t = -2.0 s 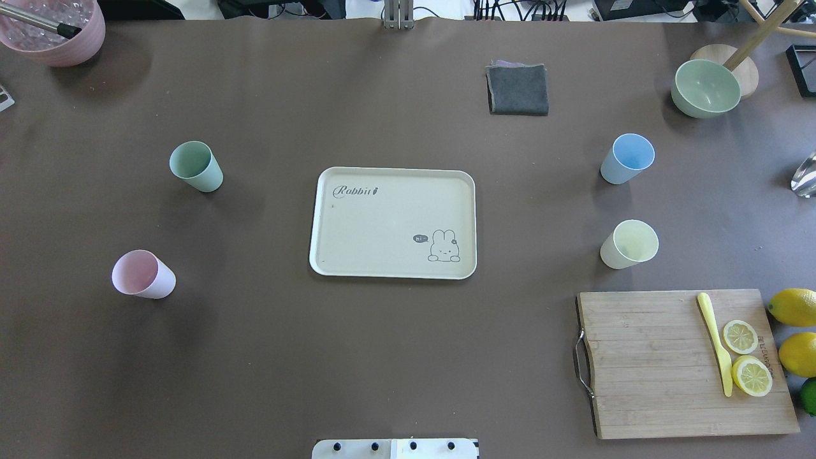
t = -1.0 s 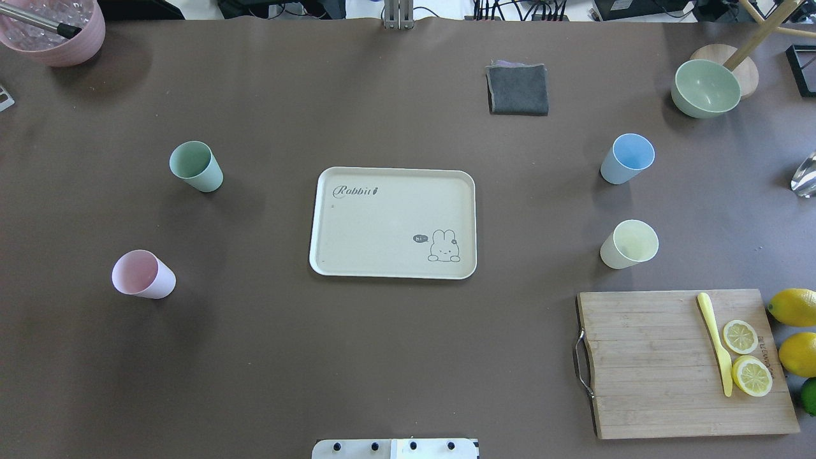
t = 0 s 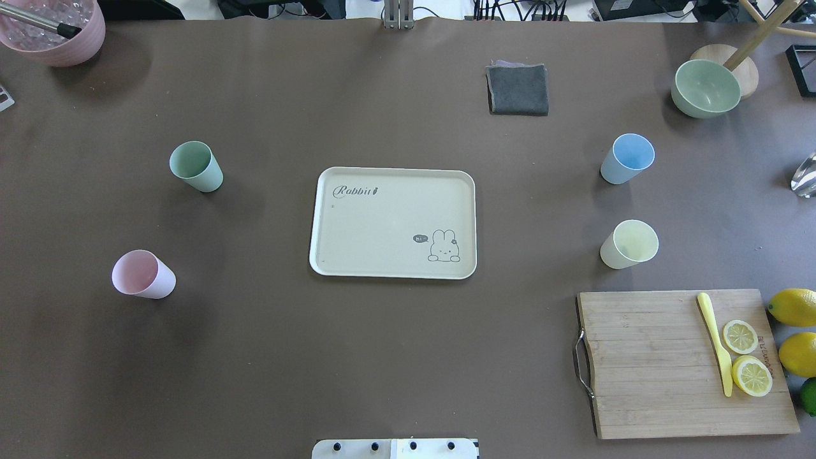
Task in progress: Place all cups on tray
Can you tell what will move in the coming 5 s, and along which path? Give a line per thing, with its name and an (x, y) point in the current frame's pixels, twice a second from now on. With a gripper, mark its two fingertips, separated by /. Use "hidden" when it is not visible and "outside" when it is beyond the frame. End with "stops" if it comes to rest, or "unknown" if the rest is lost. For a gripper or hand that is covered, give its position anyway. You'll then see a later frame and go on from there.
pink cup: (143, 274) (143, 274) (143, 274) (143, 274) (143, 274) (143, 274) (144, 274) (157, 267) (201, 245) (282, 233) (331, 244)
pale yellow cup: (629, 244) (629, 244) (629, 244) (629, 244) (629, 244) (629, 244) (629, 243) (630, 242) (623, 234) (585, 217) (510, 213)
robot's left gripper: outside outside outside/(20, 190) (20, 231)/(67, 231) (62, 256)/(109, 256) (88, 266)/(132, 269) (101, 265)/(140, 267) (123, 264)/(145, 264) (169, 245)/(171, 245) (261, 231)/(263, 231) (315, 243)/(316, 243)
robot's right gripper: outside outside (792, 187)/outside (724, 194)/(766, 182) (681, 213)/(724, 201) (660, 224)/(700, 211) (642, 229)/(681, 217) (636, 229)/(667, 219) (643, 224)/(646, 223) (611, 208)/(612, 207) (528, 202)/(529, 201)

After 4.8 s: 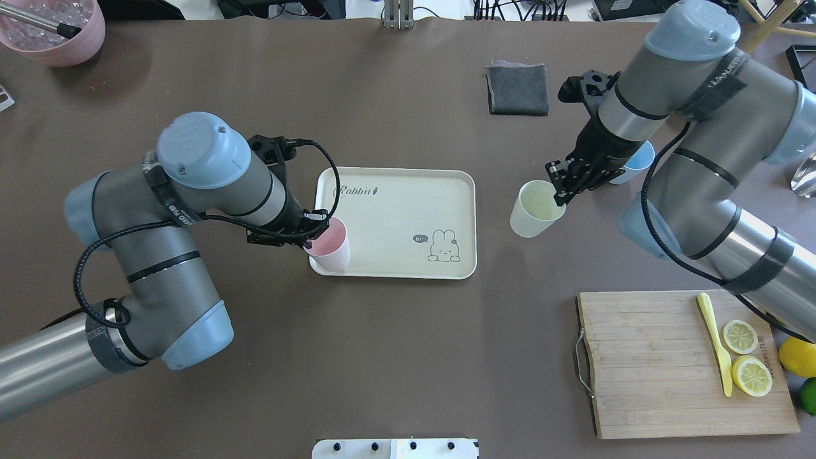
pink cup: (326, 244) (339, 244) stops
pale yellow cup: (537, 208) (466, 221) (453, 227) (449, 232) stops
green cup: (196, 166) (196, 166) (196, 166) (196, 166) (196, 166) (196, 166) (194, 168) (248, 160) (301, 167) (339, 188) (357, 195)
blue cup: (627, 158) (627, 158) (627, 158) (627, 158) (627, 158) (627, 158) (627, 158) (628, 157) (623, 156) (568, 158) (489, 172)
robot's left gripper: (304, 242)/(306, 242) (320, 241)/(321, 241) (310, 240)/(337, 235) (266, 213)/(317, 206) (163, 162)/(215, 170) (135, 155)/(183, 165) (151, 162)/(177, 167) (213, 146)/(214, 146) (280, 162)/(281, 162) (323, 189)/(324, 188) (323, 188)/(338, 186)
robot's right gripper: (560, 201)/(561, 201) (483, 215)/(484, 215) (465, 229)/(467, 229) (466, 205)/(505, 202) (572, 151)/(619, 145) (632, 137)/(679, 128) (638, 138)/(685, 130) (645, 145)/(685, 138) (650, 151)/(659, 149) (596, 146)/(598, 146) (501, 166)/(502, 166)

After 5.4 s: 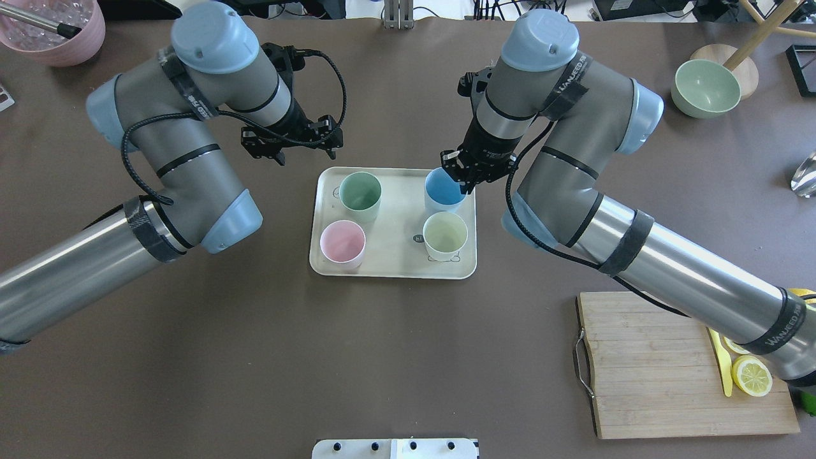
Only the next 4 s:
blue cup: (444, 193) (435, 199) (428, 203) stops
robot's left gripper: (289, 162)/(330, 157) (238, 143)/(285, 140) (178, 130)/(228, 132) (50, 108)/(102, 121) outside outside outside outside outside
robot's right gripper: (466, 188)/(468, 188) (452, 201)/(455, 201) (488, 157)/(525, 160) (621, 132)/(665, 130) (771, 147)/(813, 135) outside outside stops

